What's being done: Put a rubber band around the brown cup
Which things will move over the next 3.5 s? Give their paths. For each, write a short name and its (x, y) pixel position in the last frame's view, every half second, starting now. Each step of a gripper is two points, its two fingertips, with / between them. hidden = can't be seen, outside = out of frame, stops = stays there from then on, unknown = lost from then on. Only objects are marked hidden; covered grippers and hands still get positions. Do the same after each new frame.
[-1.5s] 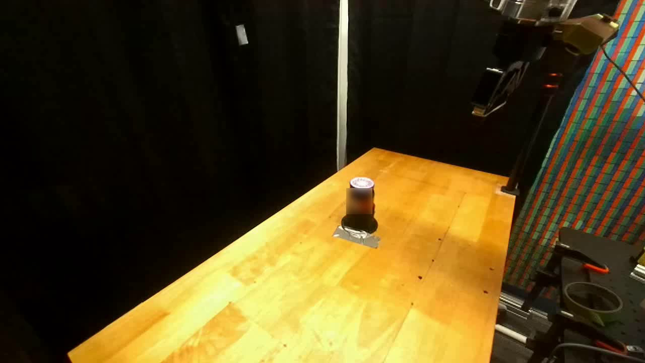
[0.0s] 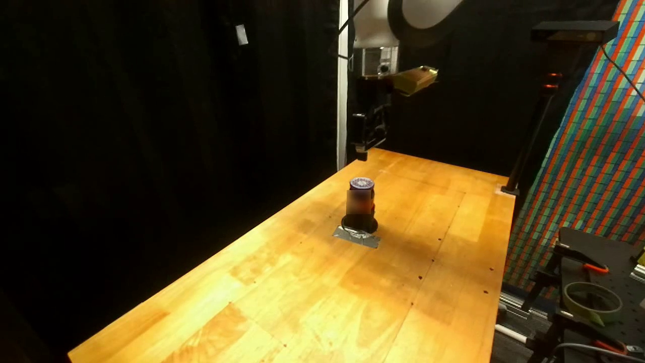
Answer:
thin rubber band: (371, 146) (355, 166) (354, 176) (356, 183) (362, 185) (366, 191) stops
gripper: (380, 145)/(365, 158) (364, 164)/(347, 178) (365, 173)/(348, 187) (365, 180)/(350, 195) (375, 183)/(361, 197) (387, 188)/(373, 201) (385, 200)/(375, 210) (389, 205)/(387, 206)

